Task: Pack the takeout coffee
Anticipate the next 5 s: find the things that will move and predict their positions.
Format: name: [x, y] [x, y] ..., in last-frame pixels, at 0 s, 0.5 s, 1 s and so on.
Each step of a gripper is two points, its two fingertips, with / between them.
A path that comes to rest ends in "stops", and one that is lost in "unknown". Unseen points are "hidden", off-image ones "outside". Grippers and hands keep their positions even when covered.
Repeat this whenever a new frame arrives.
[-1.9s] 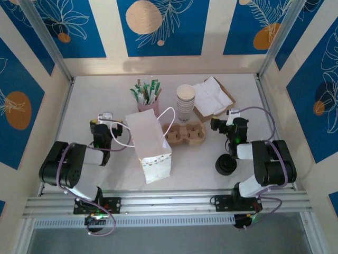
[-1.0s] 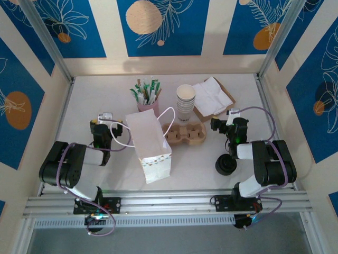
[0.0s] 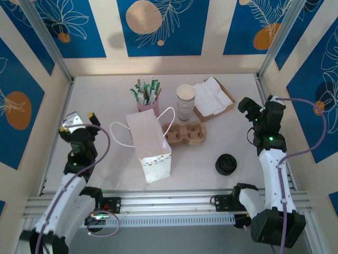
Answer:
black paper cup: [185, 97] [185, 97] [185, 97] [185, 97] [185, 97] [185, 97] [185, 97] [185, 97] [185, 96] [185, 89] [191, 78]
robot's left gripper: [67, 124]/[88, 114] [63, 117]/[85, 106] [94, 106]/[112, 94] [96, 113]/[111, 99] [95, 117]/[108, 103] [95, 119]/[108, 105] [95, 119]/[108, 106] [95, 119]/[108, 106] [95, 119]/[108, 106] [93, 119]/[106, 106] [91, 121]/[104, 108]
robot's right gripper: [246, 101]/[263, 113] [249, 93]/[259, 108] [208, 77]/[218, 84] [193, 91]/[200, 94] [190, 92]/[196, 94] [193, 94]/[198, 96] [193, 92]/[196, 93] [193, 92]/[196, 93] [194, 93]/[195, 93] [195, 85]/[196, 86] [202, 76]/[203, 76]

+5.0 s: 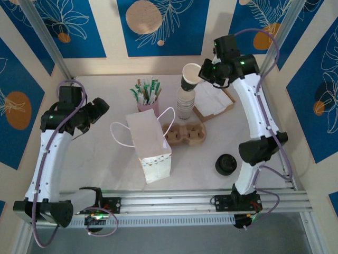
black paper cup: [191, 77] [203, 88] [213, 117] [205, 150] [201, 156] stops
robot's left gripper: [91, 121]/[105, 108] [88, 124]/[102, 112] [85, 135]/[100, 123] [97, 165]/[108, 154] [105, 174]/[114, 162] [105, 175]/[115, 163] [106, 175]/[116, 163] stops
robot's right gripper: [202, 76]/[203, 76] [216, 86]/[217, 87] [229, 115]/[230, 115] [217, 150]/[218, 150] [212, 153]/[212, 153] [209, 154]/[210, 155] [207, 156]/[212, 158] [212, 149]/[225, 157] [223, 153]/[237, 166] [221, 155]/[236, 169] [222, 157]/[236, 171]

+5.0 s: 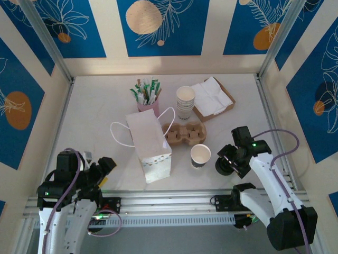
black cup lid: [227, 164] [227, 164] [227, 164] [227, 159] [228, 153] [222, 146] [209, 143] [203, 146] [203, 150] [202, 153] [201, 153]
robot's right gripper: [223, 157]/[236, 171] [223, 156]/[236, 170] [222, 158]/[234, 169] [224, 156]/[235, 167] [224, 151]/[235, 161] [220, 140]/[232, 149] [203, 140]/[217, 145] [196, 145]/[211, 147] [195, 151]/[210, 152] stops

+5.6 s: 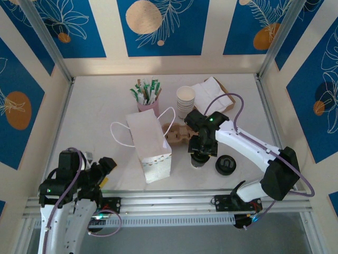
black paper cup: [200, 156] [200, 156] [200, 156] [202, 156] [205, 156] [213, 155] [218, 151] [223, 145] [230, 141] stops
black cup lid: [200, 153] [200, 153] [200, 153] [202, 153] [206, 153] [214, 152] [219, 147] [225, 141] [232, 139] stops
robot's right gripper: [194, 153]/[209, 155] [194, 154]/[208, 156] [194, 154]/[208, 156] [195, 153]/[208, 155] [200, 151]/[213, 155] [209, 149]/[222, 153] [214, 145]/[226, 150] [219, 139]/[230, 144] [228, 135]/[239, 142] stops

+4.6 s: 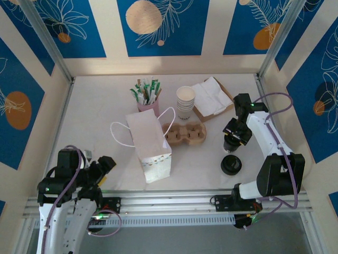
robot's left gripper: [106, 176]/[115, 164] [106, 176]/[115, 163] [105, 174]/[114, 162] [103, 170]/[113, 159] [100, 168]/[112, 157] [98, 157]/[109, 146] [95, 153]/[105, 142] stops
robot's right gripper: [229, 135]/[240, 141] [229, 134]/[241, 142] [228, 134]/[242, 143] [229, 121]/[244, 130] [198, 132]/[209, 120] [192, 133]/[194, 121] [187, 128]/[186, 116] [184, 134]/[182, 124] [184, 136]/[183, 127] stops

